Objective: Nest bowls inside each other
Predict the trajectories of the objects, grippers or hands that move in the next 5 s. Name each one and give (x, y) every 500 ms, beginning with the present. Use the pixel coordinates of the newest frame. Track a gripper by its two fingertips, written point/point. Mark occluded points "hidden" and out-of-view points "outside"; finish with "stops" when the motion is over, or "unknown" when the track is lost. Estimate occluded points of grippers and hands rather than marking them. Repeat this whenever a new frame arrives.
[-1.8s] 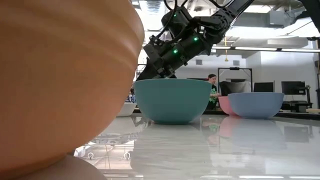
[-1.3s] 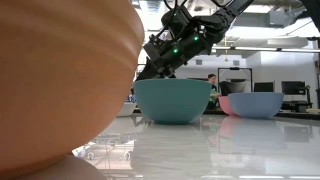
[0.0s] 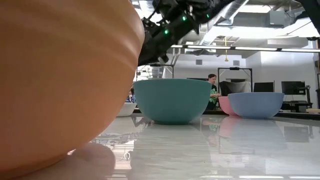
red bowl: hidden hidden hidden hidden (118, 33) (119, 34) (124, 37) (129, 39) (138, 55) (127, 69) (120, 77)
robot's left gripper: (96, 78)/(96, 78) (99, 61)/(99, 61) (104, 47)/(104, 47) (113, 50)/(113, 50) (120, 53)/(120, 53) (121, 51)/(121, 51) (125, 48)/(125, 49) (128, 38)/(125, 48) (116, 4)/(117, 15) outside outside
robot's right gripper: (131, 63)/(134, 65) (140, 29)/(144, 29) (129, 3)/(134, 4) outside/(132, 0) (131, 9)/(136, 9) (137, 21)/(141, 21) (143, 27)/(143, 27) (145, 31)/(145, 31) (151, 51)/(151, 51) (135, 70)/(135, 70) (127, 79)/(127, 79)

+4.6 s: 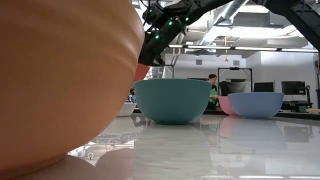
red bowl: (125, 71) (119, 78) (114, 84) (112, 87) (111, 92) stops
pink bowl: (236, 105) (236, 105) (236, 105) (236, 105) (236, 105) (236, 105) (236, 105) (236, 105) (236, 105) (236, 105) (219, 94)
robot's right gripper: (133, 72)/(133, 72) (125, 79)/(125, 79) (124, 84)/(124, 84) (124, 89)/(125, 90) (123, 89)/(126, 91) (117, 82)/(123, 86) (143, 72)/(147, 73) (205, 69)/(209, 68) (216, 90)/(222, 88) (220, 105)/(227, 103) (222, 104)/(223, 104)

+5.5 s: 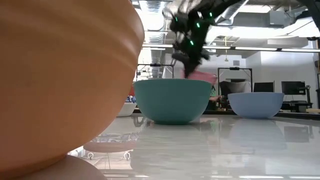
pink bowl: (198, 80) (149, 55) (131, 61) (121, 73) (117, 78) (115, 78) (113, 78) (112, 78) (111, 78) (111, 78) (111, 83)
robot's left gripper: outside outside outside outside outside outside outside outside outside (82, 5)/outside (82, 5)/(79, 1)
robot's right gripper: (184, 79)/(185, 79) (149, 54)/(149, 54) (133, 58)/(133, 58) (120, 67)/(120, 67) (120, 68)/(120, 68) (121, 69)/(120, 69) (115, 54)/(115, 54) (113, 63)/(113, 63) (109, 64)/(109, 64) (102, 57)/(102, 56) (101, 64)/(102, 64)

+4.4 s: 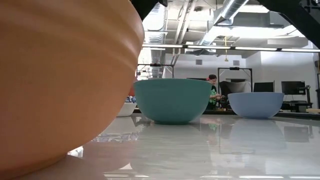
pink bowl: (111, 78) (111, 82) (111, 86) stops
teal bowl: (173, 101) (173, 101) (173, 101) (173, 101) (173, 101) (173, 101) (173, 101) (173, 101) (173, 101) (176, 101) (170, 84)
robot's left gripper: (82, 5)/outside (82, 5)/(79, 0) (82, 6)/(78, 1) (80, 6)/outside outside outside outside (80, 4)/outside (80, 6)/outside (79, 9)/outside (80, 6)/outside
robot's right gripper: (102, 56)/(102, 56) (101, 61)/(102, 61) (100, 70)/(100, 69) (170, 54)/(171, 54) (186, 54)/(192, 54) (199, 46)/(204, 52) (195, 70)/(201, 75) (178, 78)/(185, 83) (176, 83)/(182, 87) (182, 99)/(188, 101) (185, 96)/(185, 96)

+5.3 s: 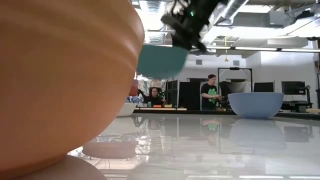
teal bowl: (158, 61) (134, 38) (120, 58) (123, 67) (119, 75) (116, 79) (115, 79) stops
robot's left gripper: (75, 5)/outside (66, 11)/(63, 1) (67, 8)/outside (67, 14)/(64, 5) (67, 13)/(65, 4) (67, 13)/(65, 3) (67, 13)/(65, 3) (67, 14)/(65, 5) (67, 14)/(65, 4) (67, 14)/(65, 4) (67, 18)/(64, 8)
robot's right gripper: (169, 63)/(169, 63) (148, 39)/(148, 39) (132, 61)/(132, 61) (134, 67)/(135, 67) (131, 77)/(132, 77) (129, 77)/(131, 79) (124, 67)/(131, 71) (122, 62)/(127, 64) (127, 76)/(131, 77) (125, 72)/(129, 73) (206, 73)/(209, 71)

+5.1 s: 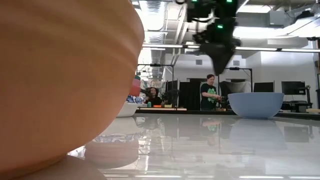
light blue bowl: (256, 105) (256, 105) (253, 104) (225, 98) (185, 88) (144, 77) (119, 72) (116, 75) stops
robot's left gripper: (67, 18)/(64, 8) (66, 17)/(63, 6) (66, 18)/(64, 7) (66, 21)/(64, 12) (66, 22)/(65, 12) (66, 22)/(65, 13) (66, 24)/(66, 15) (66, 26)/(66, 17) (66, 27)/(66, 19) (64, 30)/(61, 20) (64, 29)/(62, 19)
robot's right gripper: (216, 76)/(220, 74) (237, 98)/(244, 94) (242, 104)/(243, 103) (203, 93)/(203, 93) (159, 56)/(159, 56) (121, 58)/(121, 58) (115, 60)/(116, 60) (116, 61)/(117, 61) (117, 34)/(119, 35) (189, 25)/(190, 32) outside

